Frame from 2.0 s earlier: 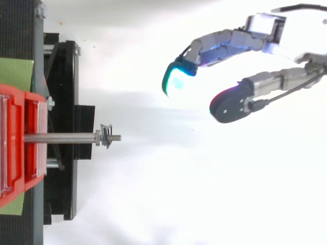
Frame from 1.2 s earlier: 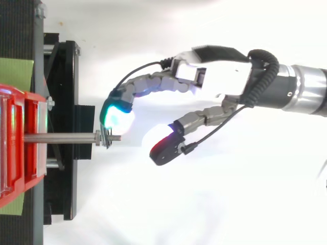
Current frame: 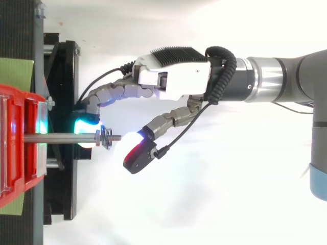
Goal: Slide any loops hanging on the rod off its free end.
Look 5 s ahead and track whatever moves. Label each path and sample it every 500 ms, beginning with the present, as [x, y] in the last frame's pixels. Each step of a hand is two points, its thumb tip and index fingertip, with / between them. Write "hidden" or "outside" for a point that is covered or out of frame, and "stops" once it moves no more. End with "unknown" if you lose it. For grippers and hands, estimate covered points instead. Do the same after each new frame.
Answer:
black rectangular loop: [104, 136] [104, 136] [104, 136] [99, 140] [99, 143] [98, 144] [98, 148] stops
black rectangular loop: [106, 137] [106, 137] [106, 137] [101, 141] [101, 144] stops
black angular loop: [109, 138] [109, 137] [109, 137] [103, 142] [104, 144] stops
steel rod with threaded tip: [73, 138] [73, 138] [73, 138] [71, 142] stops
robot hand with glowing fingertips: [121, 163]/[87, 146] [129, 151]/[92, 133] [129, 149]/[93, 132] [121, 158]/[83, 134] [121, 165]/[90, 142] [120, 165]/[96, 143] [118, 166]/[97, 144] [117, 167]/[95, 145] [117, 165]/[94, 143] [117, 166]/[93, 145] [115, 171]/[94, 149]

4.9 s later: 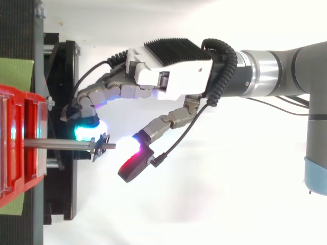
black rectangular loop: [98, 148] [98, 149] [98, 148] [98, 149] [104, 145] [108, 143] [113, 141] [123, 127] [136, 118] [140, 112] [141, 107]
black rectangular loop: [102, 145] [105, 144] [107, 143] [108, 142] [113, 139] [118, 137] [126, 132] [138, 125] [149, 111] [151, 104] [152, 100]
black angular loop: [105, 144] [109, 145] [110, 146] [111, 146] [116, 143] [121, 140] [129, 137] [141, 130] [153, 118] [158, 115] [162, 115]
robot hand with glowing fingertips: [115, 170]/[92, 148] [114, 172]/[99, 152] [116, 172]/[104, 154] [118, 172]/[107, 154] [121, 167]/[113, 150] [126, 164]/[121, 146] [135, 159]/[131, 141] [148, 154]/[147, 134] [159, 141]/[157, 125] [163, 135]/[159, 121] [165, 133]/[159, 119]

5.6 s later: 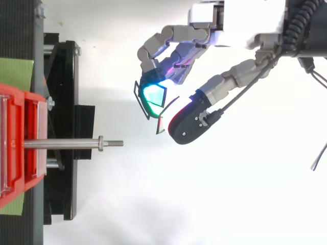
black rectangular loop: [142, 100] [113, 111] [108, 113] stops
black rectangular loop: [153, 94] [153, 94] [151, 94] [151, 94] [153, 95] [156, 97] [166, 98] [188, 99] [212, 100] [238, 95] [234, 94]
black angular loop: [166, 115] [165, 113] [156, 105] [155, 104] [158, 105] [162, 105] [173, 106] [194, 106] [219, 108] [244, 103] [241, 103]
robot hand with glowing fingertips: [167, 129]/[159, 117] [165, 127]/[159, 116] [157, 114]/[158, 117] [157, 115]/[159, 118] [161, 120]/[162, 119] [167, 125]/[166, 120] [179, 128]/[177, 122] [200, 128]/[198, 123] [227, 131]/[224, 125] [252, 126]/[249, 119] [250, 124]/[246, 118]

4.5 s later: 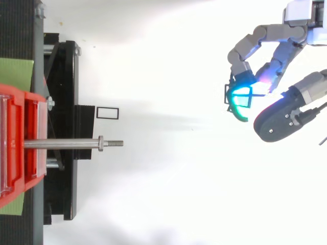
black rectangular loop: [238, 95] [234, 94] [234, 92] [241, 90] [247, 88] [246, 85] [246, 86] [250, 89] [262, 84] [264, 76] [263, 72]
black angular loop: [244, 103] [241, 103] [243, 100] [253, 94] [262, 90] [265, 93] [262, 89] [265, 91] [281, 86] [282, 76] [279, 70]
robot hand with glowing fingertips: [252, 126]/[249, 119] [250, 124]/[246, 118] [251, 123]/[247, 116] [259, 123]/[254, 115] [266, 123]/[259, 113] [267, 125]/[259, 111] [265, 121]/[259, 112] [271, 127]/[267, 116] [284, 122]/[277, 112] [286, 110]/[280, 105] [282, 103]/[279, 101]

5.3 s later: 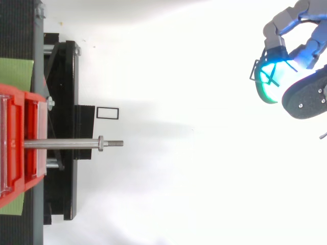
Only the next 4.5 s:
black rectangular loop: [264, 72] [263, 73] [270, 61] [262, 57] [258, 59] [251, 58] [244, 51] [237, 45] stops
black angular loop: [278, 70] [278, 72] [282, 57] [276, 54] [272, 57] [268, 57] [263, 50] [258, 44] stops
robot hand with glowing fingertips: [281, 101]/[278, 101] [282, 103]/[278, 103] [285, 83]/[286, 95] [278, 80]/[279, 90] [275, 90]/[273, 91] [270, 94]/[265, 90] [267, 91]/[258, 86] [263, 88]/[251, 83] stops

